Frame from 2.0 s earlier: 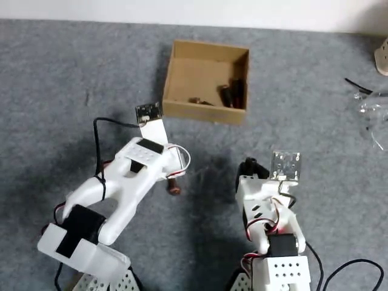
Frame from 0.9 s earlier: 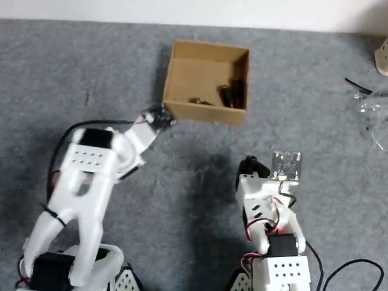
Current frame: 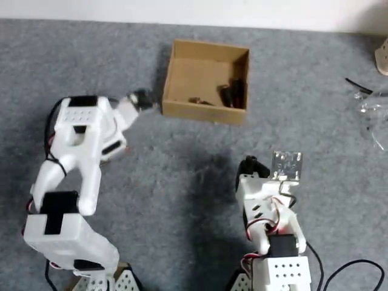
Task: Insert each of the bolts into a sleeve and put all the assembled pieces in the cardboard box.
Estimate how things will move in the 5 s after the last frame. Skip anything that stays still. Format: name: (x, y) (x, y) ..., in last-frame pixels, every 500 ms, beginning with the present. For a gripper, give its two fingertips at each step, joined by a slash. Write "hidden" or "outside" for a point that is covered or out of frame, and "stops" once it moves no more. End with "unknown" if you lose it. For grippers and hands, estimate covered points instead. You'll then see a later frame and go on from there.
copper-coloured bolt: (110, 160) (112, 161) (112, 161) (111, 161) (110, 160) (109, 158) (111, 148) (113, 139) (119, 131) (139, 129) (155, 131)
black sleeve: (250, 164) (250, 164) (250, 164) (250, 164) (250, 164) (250, 164) (250, 163) (250, 162) (244, 162) (212, 168) (194, 167)
left gripper: (104, 155)/(111, 164) (94, 155)/(112, 149) (98, 172)/(115, 152) (100, 168)/(113, 153) (101, 164)/(110, 154) (103, 159)/(109, 153) (106, 149)/(113, 144) (109, 138)/(116, 134) (116, 130)/(123, 126) (136, 128)/(144, 125) (151, 128)/(161, 126)
right gripper: (244, 162)/(256, 161) (244, 162)/(256, 161) (244, 162)/(256, 161) (244, 162)/(256, 161) (244, 162)/(256, 161) (244, 162)/(256, 161) (244, 160)/(256, 159) (244, 158)/(256, 157) (237, 159)/(250, 157) (205, 166)/(216, 161) (186, 166)/(197, 158)

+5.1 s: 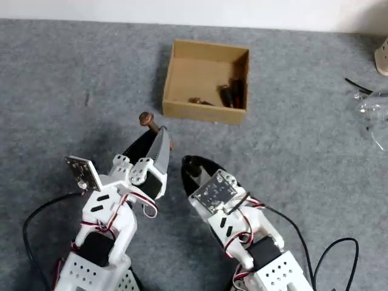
copper-coloured bolt: (158, 132) (162, 135) (166, 137) (173, 143) (180, 155) (185, 164) (193, 167) (202, 166) (213, 161) (221, 151) (225, 114)
black sleeve: (192, 166) (189, 166) (189, 166) (189, 166) (189, 169) (190, 170) (195, 168) (202, 165) (213, 161) (221, 158) hidden
left gripper: (154, 129)/(164, 127) (159, 132)/(169, 129) (163, 134)/(172, 132) (169, 140)/(179, 139) (175, 152)/(184, 151) (163, 157)/(178, 151) (129, 148)/(160, 134) (112, 145)/(141, 132) (106, 148)/(123, 142) (102, 149)/(109, 149) (104, 148)/(110, 149)
right gripper: (184, 165)/(195, 156) (181, 165)/(192, 156) (181, 165)/(192, 156) (181, 165)/(192, 157) (181, 168)/(192, 159) (182, 168)/(193, 160) (184, 165)/(195, 156) (191, 162)/(203, 152) (201, 160)/(214, 148) (211, 151)/(224, 139) (218, 116)/(230, 108)

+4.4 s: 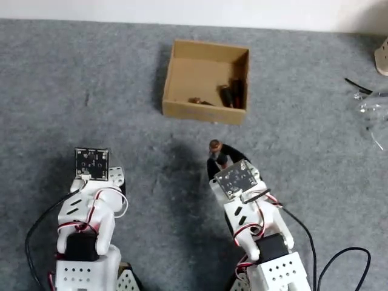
copper-coloured bolt: (221, 158) (225, 122) (228, 85) hidden hidden hidden hidden (216, 95) stops
black sleeve: (221, 158) hidden hidden hidden hidden hidden hidden (215, 95) stops
left gripper: (102, 149)/(109, 149) (104, 148)/(110, 149) (106, 147)/(111, 149) (106, 146)/(111, 149) (106, 145)/(111, 148) (106, 145)/(111, 148) stops
right gripper: (210, 158)/(222, 145) (216, 123)/(229, 114) (223, 88)/(235, 84) (221, 84)/(233, 82) (217, 89)/(229, 87) (215, 89)/(229, 86) (219, 76)/(235, 75) (231, 45)/(245, 50) (243, 33)/(253, 42) (247, 93)/(255, 101) (247, 144)/(253, 151)

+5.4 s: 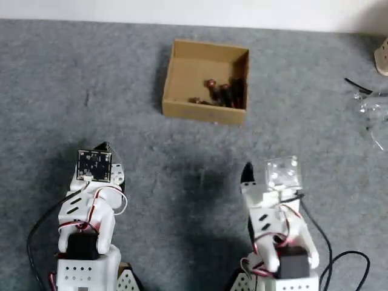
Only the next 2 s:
left gripper: (105, 142)/(110, 143) (110, 165)/(114, 166) (114, 188)/(119, 189) (107, 199)/(112, 200) (97, 208)/(102, 208)
right gripper: (249, 162)/(253, 166) (258, 181)/(262, 184) (267, 200)/(272, 201) (272, 207)/(277, 208) (277, 211)/(282, 213)

